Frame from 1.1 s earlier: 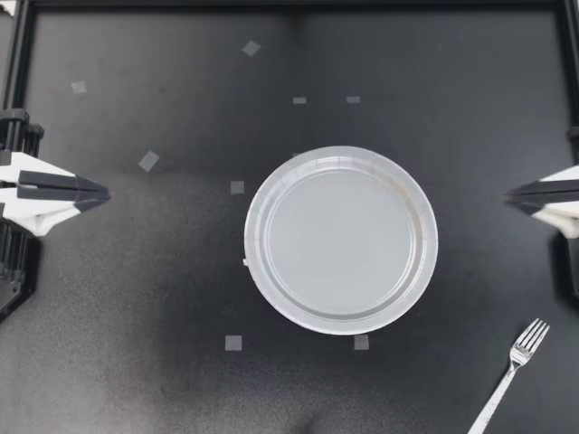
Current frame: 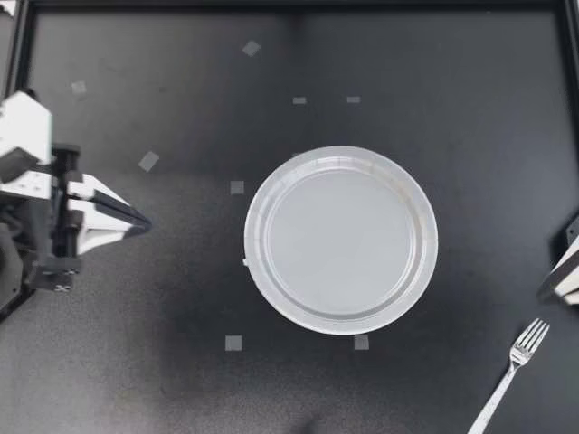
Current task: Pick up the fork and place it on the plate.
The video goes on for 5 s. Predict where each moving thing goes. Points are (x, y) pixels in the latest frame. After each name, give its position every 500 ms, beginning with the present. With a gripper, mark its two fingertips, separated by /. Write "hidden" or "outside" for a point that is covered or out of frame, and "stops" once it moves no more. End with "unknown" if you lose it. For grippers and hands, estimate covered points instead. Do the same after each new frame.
silver fork: (508, 377) (508, 377) (508, 377) (501, 369) (493, 366) (440, 337) (381, 300) (345, 259) (327, 245) (300, 271) (283, 283)
robot's left gripper: (147, 227)/(147, 229) (158, 229)/(158, 230) (164, 228)/(164, 230) (160, 232)/(160, 233) (156, 230)/(156, 231) (161, 229)/(161, 231) (192, 222)/(192, 224) (216, 201)/(216, 203) (208, 219)/(207, 221) (201, 188)/(189, 206) (245, 189)/(222, 224)
robot's right gripper: (545, 298)/(545, 298) (534, 387)/(525, 358) (526, 406)/(509, 362) (505, 385)/(487, 343) (499, 370)/(493, 356) (457, 368)/(455, 363) (380, 292)/(379, 286) (344, 263)/(343, 258) (336, 236)/(337, 235) (298, 271)/(299, 272) (282, 258)/(282, 259)

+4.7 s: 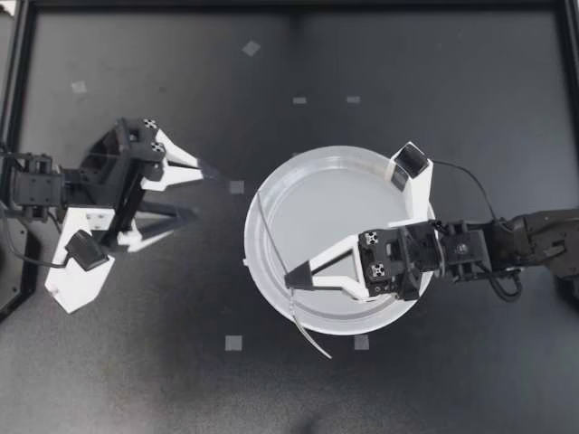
silver fork: (289, 281) (278, 284) (269, 287) (266, 287) (263, 289) (259, 294) (260, 294) (265, 288) (269, 277) (273, 269) (279, 261)
robot's left gripper: (220, 169)/(193, 220) (255, 191)/(231, 218) (257, 186)/(244, 204) (250, 197)/(237, 213) (253, 198)/(242, 212) (250, 204)/(248, 207) (249, 202)/(248, 204) (253, 201)/(251, 203) (231, 211)/(229, 216) (229, 232)/(227, 238) (219, 240)/(217, 246)
robot's right gripper: (293, 275)/(293, 276) (278, 257)/(278, 258) (271, 281)/(271, 282) (273, 275)/(272, 276) (262, 281)/(262, 282) (262, 288)/(262, 289) (262, 287)/(262, 288) (269, 285)/(267, 292) (338, 251)/(340, 237) (404, 245)/(410, 219) (377, 273)/(384, 244)

